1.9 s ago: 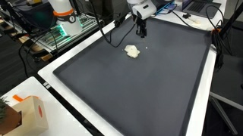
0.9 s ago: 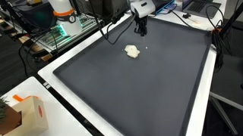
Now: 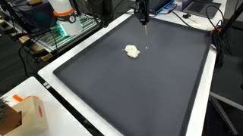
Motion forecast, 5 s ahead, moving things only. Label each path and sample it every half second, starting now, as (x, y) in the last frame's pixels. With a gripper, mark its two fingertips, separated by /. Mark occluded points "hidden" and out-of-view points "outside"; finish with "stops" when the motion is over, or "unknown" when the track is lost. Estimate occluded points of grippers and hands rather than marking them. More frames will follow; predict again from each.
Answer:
thin wooden stick: (146, 28) (144, 27) (142, 25) (139, 24) (135, 30) (130, 36) (129, 38) (129, 41) (130, 44) (129, 44) (129, 45)
gripper: (144, 25)/(145, 24) (143, 19)/(144, 18) (141, 15)/(142, 14) (138, 19)/(139, 19) (132, 28)/(133, 27) (129, 34)/(129, 33) (128, 35)/(129, 34) (129, 38)/(130, 37) (129, 41)/(130, 40) (129, 42)/(130, 41) (129, 43)/(129, 42)

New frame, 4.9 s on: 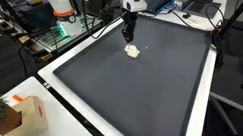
thin wooden stick: (129, 45) (129, 46) (129, 41) (130, 35) (130, 28) (131, 21) (131, 24) (132, 28) (129, 38) (120, 48) (119, 49)
gripper: (128, 43)/(129, 42) (129, 43)/(129, 42) (128, 42)/(129, 40) (130, 34)/(131, 33) (129, 24)/(130, 23) (131, 15)/(131, 14) (131, 14)/(132, 14) (131, 22)/(132, 22) (129, 31)/(132, 32) (120, 42)/(123, 43) (119, 44)/(120, 45)

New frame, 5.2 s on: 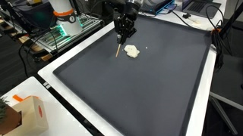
thin wooden stick: (118, 49) (121, 49) (124, 49) (125, 50) (126, 50) (127, 48) (128, 44) (129, 39) (130, 34) (131, 31) (131, 29)
gripper: (119, 44)/(121, 44) (123, 43)/(125, 43) (125, 44)/(126, 44) (126, 45)/(127, 45) (127, 45)/(129, 45) (128, 43)/(129, 43) (129, 39)/(130, 39) (129, 34)/(130, 34) (130, 30)/(131, 29) (130, 26)/(131, 25) (131, 24)/(132, 23)

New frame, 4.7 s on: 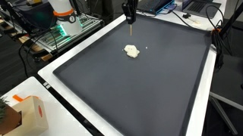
thin wooden stick: (131, 29) (132, 29) (136, 27) (137, 29) (136, 30) (136, 28) (138, 28) (140, 29) (142, 30) (144, 32) (144, 33)
gripper: (130, 25)/(131, 24) (131, 24)/(132, 24) (136, 22)/(136, 21) (136, 27)/(137, 26) (133, 30)/(134, 28) (135, 28)/(135, 26) (137, 27)/(138, 25) (140, 27)/(140, 26) (142, 30)/(142, 28) (143, 31)/(143, 29) (142, 33)/(142, 31)

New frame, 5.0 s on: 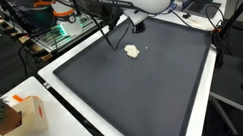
thin wooden stick: (144, 33) (141, 35) (141, 34) (141, 31) (141, 27) (140, 25) (138, 24) (136, 24) (136, 24) (134, 27) (132, 34)
gripper: (142, 33)/(142, 31) (139, 35)/(140, 34) (139, 34)/(140, 32) (139, 29)/(140, 28) (139, 25)/(140, 23) (138, 22)/(139, 20) (137, 20)/(138, 19) (135, 19)/(136, 18) (134, 19)/(135, 18) (133, 21)/(135, 20) (131, 31)/(132, 29)

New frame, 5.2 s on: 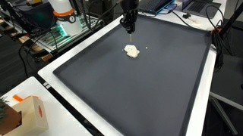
thin wooden stick: (131, 37) (132, 40) (133, 43) (132, 44) (133, 46) stops
gripper: (130, 34)/(131, 33) (131, 37)/(132, 36) (131, 40)/(132, 39) (131, 42)/(132, 40) (132, 44)/(133, 42) stops

